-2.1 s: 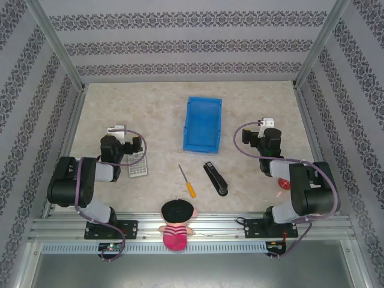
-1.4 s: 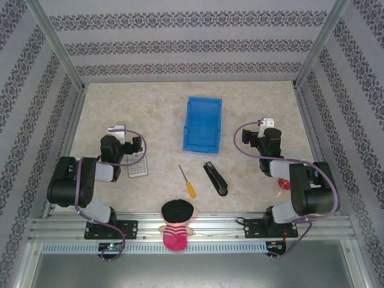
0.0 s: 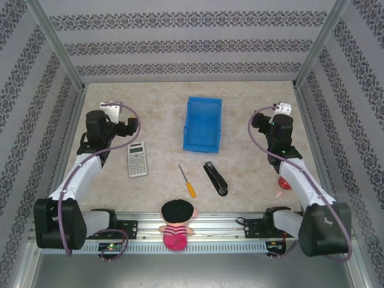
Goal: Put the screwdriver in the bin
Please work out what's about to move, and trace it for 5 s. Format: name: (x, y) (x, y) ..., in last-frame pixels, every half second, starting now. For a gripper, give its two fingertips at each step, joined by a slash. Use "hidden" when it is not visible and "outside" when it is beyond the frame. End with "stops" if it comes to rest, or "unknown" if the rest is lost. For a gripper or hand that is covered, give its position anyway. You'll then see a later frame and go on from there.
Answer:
orange-handled screwdriver: (187, 181) (187, 181) (187, 181) (187, 181) (187, 181) (187, 182) (189, 178) (193, 170) (201, 147) (202, 131) (200, 125)
left gripper: (98, 126)/(128, 125) (95, 131)/(124, 134) (96, 139)/(124, 144) (96, 143)/(124, 149) stops
right gripper: (256, 123)/(286, 128) (215, 152)/(243, 144) (184, 181)/(206, 169) (182, 188)/(202, 178) (183, 190)/(201, 181) (184, 190)/(195, 185) (190, 186)/(195, 183) (194, 177)/(199, 175) (200, 154)/(206, 152) (200, 137)/(206, 135) (198, 131)/(203, 130)

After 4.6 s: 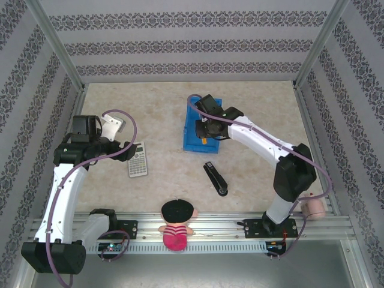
left gripper: (96, 143)/(124, 149) (95, 145)/(123, 151) (94, 146)/(122, 152) (94, 146)/(122, 152) (94, 146)/(122, 152) (96, 145)/(124, 151) (99, 142)/(127, 148) (101, 138)/(130, 143) (101, 134)/(130, 138) (100, 133)/(129, 134) (102, 141)/(130, 140)
right gripper: (200, 133)/(206, 132) (197, 130)/(202, 129) (197, 131)/(202, 130) (198, 133)/(203, 133) (194, 133)/(209, 132) (194, 126)/(214, 125) (207, 128)/(232, 128) (230, 136)/(260, 137) (245, 137)/(275, 140) (252, 134)/(282, 139) (256, 139)/(287, 144)

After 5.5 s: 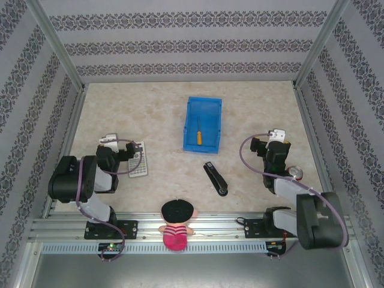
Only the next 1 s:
left gripper: (102, 147)/(130, 144) (102, 140)/(131, 135) (104, 137)/(134, 135)
right gripper: (256, 140)/(287, 143) (250, 133)/(281, 136) (247, 131)/(278, 134)

